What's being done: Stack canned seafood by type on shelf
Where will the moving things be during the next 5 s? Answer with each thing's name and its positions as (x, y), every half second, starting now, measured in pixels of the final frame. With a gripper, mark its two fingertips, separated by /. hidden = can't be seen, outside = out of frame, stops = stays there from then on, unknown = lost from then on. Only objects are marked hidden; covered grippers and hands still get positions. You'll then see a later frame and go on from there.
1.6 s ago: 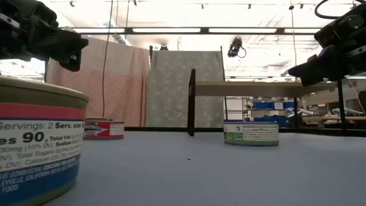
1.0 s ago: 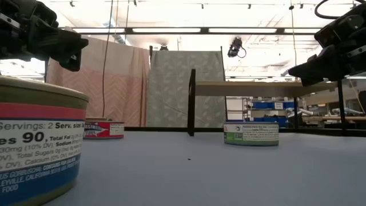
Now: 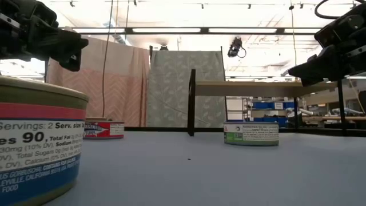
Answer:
robot's left gripper: (85, 40)/(78, 35) (85, 40)/(78, 35) (87, 33)/(81, 28) (103, 7)/(98, 2) outside (174, 4)/(173, 2) (145, 39)/(143, 35) (117, 48)/(116, 47) (97, 72)/(94, 70) (118, 62)/(115, 61) (107, 73)/(103, 72)
robot's right gripper: (290, 73)/(288, 74) (290, 73)/(288, 74) (290, 73)/(288, 74) (290, 72)/(288, 73) (289, 72)/(288, 73) (288, 46)/(286, 47) (287, 44)/(286, 45) (287, 22)/(285, 24) (278, 32)/(274, 36) outside outside/(257, 4)

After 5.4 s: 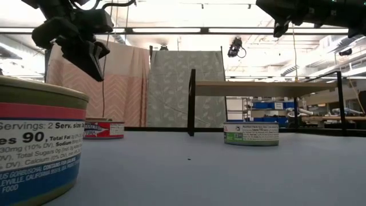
red tuna can: (102, 130) (102, 130) (102, 130) (102, 130) (102, 130) (102, 128) (99, 121) (99, 119) (109, 124) (120, 129) (120, 129)
robot's left gripper: (102, 80)/(101, 80) (101, 84)/(101, 84) (98, 105)/(98, 105) (89, 112)/(89, 112) (88, 115)/(88, 115) (84, 125)/(84, 125) (77, 130)/(77, 130) (63, 138)/(63, 138) (79, 128)/(79, 128) (107, 112)/(107, 112) (116, 121)/(116, 121)
robot's right gripper: (256, 1)/(255, 3) (255, 10)/(255, 10) (255, 9)/(255, 10) (255, 4)/(255, 4) (256, 2)/(256, 2) (256, 0)/(256, 0) stops

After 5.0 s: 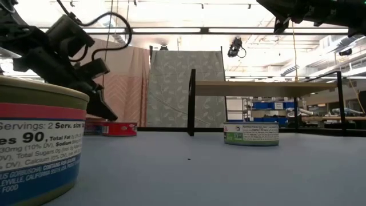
red tuna can: (120, 129) (119, 122) (120, 120) (122, 118) (122, 117) (123, 117) stops
robot's left gripper: (116, 121)/(116, 121) (120, 124)/(120, 124) (119, 125)/(119, 125) (118, 130)/(118, 130) (117, 125)/(117, 125) (134, 56)/(133, 56) (155, 47)/(149, 45) (118, 49)/(108, 46) (123, 59)/(109, 64) (126, 77)/(113, 80) (132, 77)/(116, 79)

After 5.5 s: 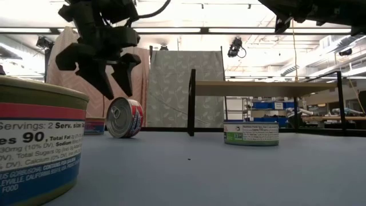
red tuna can: (125, 117) (125, 117) (125, 117) (125, 117) (125, 118) (144, 105) (186, 50) (194, 28) (203, 6) (219, 6) (222, 9)
robot's left gripper: (132, 96)/(113, 99) (137, 98)/(121, 101) (137, 103)/(121, 105) (136, 106)/(124, 108) (135, 106)/(128, 107) (152, 92)/(146, 93) (186, 43)/(185, 37) (197, 5)/outside (192, 7)/outside (207, 10)/outside (208, 12)/outside
robot's right gripper: outside outside outside outside outside outside (258, 12)/(258, 13) (259, 19)/(258, 19) (258, 28)/(258, 28) outside outside

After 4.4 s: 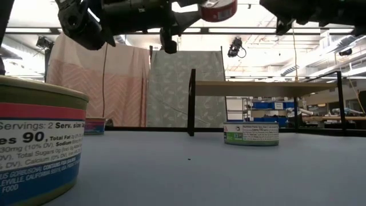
red tuna can: (218, 5) (221, 8) (223, 9) (223, 5) (224, 12) (223, 14) (222, 15) (222, 14) (222, 14) (222, 10) (224, 8)
robot's left gripper: (205, 9)/outside (208, 12)/outside (209, 10)/outside (209, 8)/outside (209, 15)/(212, 5) (209, 16)/(212, 5) (209, 15)/(212, 5) (209, 15)/(212, 5) (209, 15)/(212, 4) (208, 6)/outside outside
robot's right gripper: (260, 1)/(259, 2) outside outside/(245, 19) outside/(232, 18) outside/(234, 10) outside/(230, 19) (238, 3)/(229, 19) (237, 5)/(230, 17) (236, 4)/(230, 16) (236, 3)/(230, 14) (236, 2)/(231, 13)

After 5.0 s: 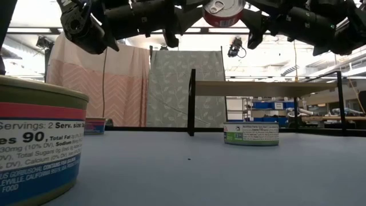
red tuna can: (224, 8) (228, 17) (233, 27) (241, 34) (252, 44) (264, 60) (262, 70) (256, 71) (252, 71) (247, 72) (244, 73)
robot's left gripper: outside (208, 7)/outside outside (182, 7)/outside (181, 8)/outside stops
robot's right gripper: (236, 2)/(231, 13) (234, 7)/(229, 18) (232, 27)/(233, 35) (250, 26)/(251, 35) (259, 28)/(261, 39) (269, 47)/(272, 58) (268, 61)/(271, 72) (259, 61)/(262, 73) (254, 59)/(258, 73) (251, 62)/(255, 76) (247, 58)/(251, 79)

